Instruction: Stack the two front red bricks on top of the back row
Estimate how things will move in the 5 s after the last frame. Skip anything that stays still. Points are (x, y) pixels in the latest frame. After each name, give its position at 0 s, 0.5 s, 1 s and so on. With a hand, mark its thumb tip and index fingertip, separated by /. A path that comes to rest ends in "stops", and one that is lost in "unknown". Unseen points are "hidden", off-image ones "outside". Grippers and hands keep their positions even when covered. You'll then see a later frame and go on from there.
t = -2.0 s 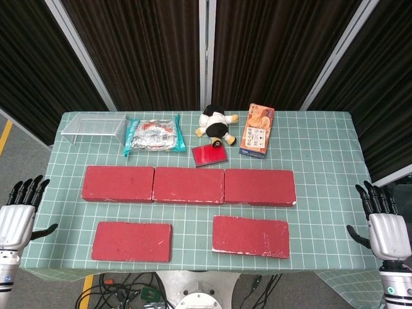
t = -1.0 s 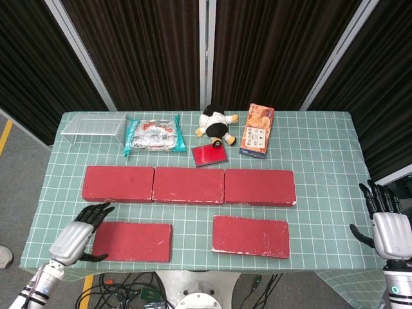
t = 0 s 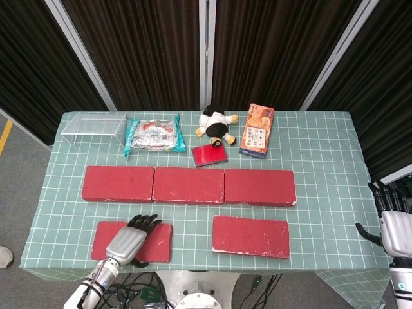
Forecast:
red brick: (132, 241) (132, 241) (131, 240) (123, 208) (138, 184) (141, 181) stops
left robot hand: (148, 264)/(162, 221) (144, 263)/(157, 220) (144, 261)/(156, 217) (138, 229)/(149, 183) (150, 203)/(162, 160) (153, 199)/(167, 159) (152, 200)/(166, 160) (151, 199)/(164, 159) (151, 198)/(164, 159) (151, 199)/(165, 160) (148, 204)/(162, 162)
right robot hand: (357, 223)/(369, 183) (357, 223)/(370, 183) (358, 222)/(371, 183) (360, 220)/(374, 182) (361, 218)/(377, 179) (362, 217)/(378, 178) (361, 218)/(378, 179) (361, 218)/(377, 179) (362, 218)/(377, 180) (363, 217)/(378, 179) (358, 222)/(370, 180)

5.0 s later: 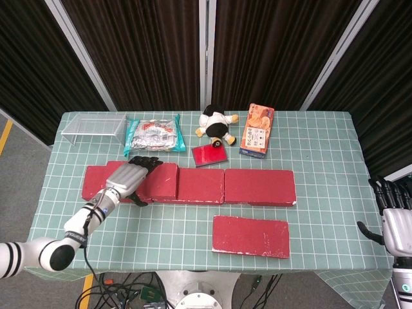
red brick: (251, 237) (251, 237) (251, 237) (251, 237) (251, 237) (250, 236) (252, 226) (239, 187) (227, 177) (221, 180) (217, 180)
left robot hand: (147, 204)/(162, 162) (89, 209)/(90, 162) (78, 229)/(76, 183) (76, 234)/(73, 188) (74, 234)/(71, 189) (73, 234)/(70, 189) (71, 234)/(68, 188) stops
right robot hand: (358, 223)/(370, 180) (309, 247)/(299, 200) (276, 260)/(258, 217) (261, 260)/(244, 218) (257, 257)/(243, 216) (256, 256)/(244, 214) (258, 248)/(245, 203) (249, 209)/(230, 164) (238, 197)/(221, 154) (230, 198)/(214, 158) (226, 199)/(210, 158)

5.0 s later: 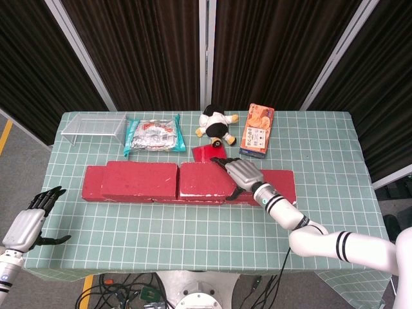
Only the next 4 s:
right robot hand: (226, 199)/(210, 158) (224, 199)/(210, 159) (223, 200)/(208, 160) (221, 200)/(207, 160) (220, 200)/(206, 160) stops

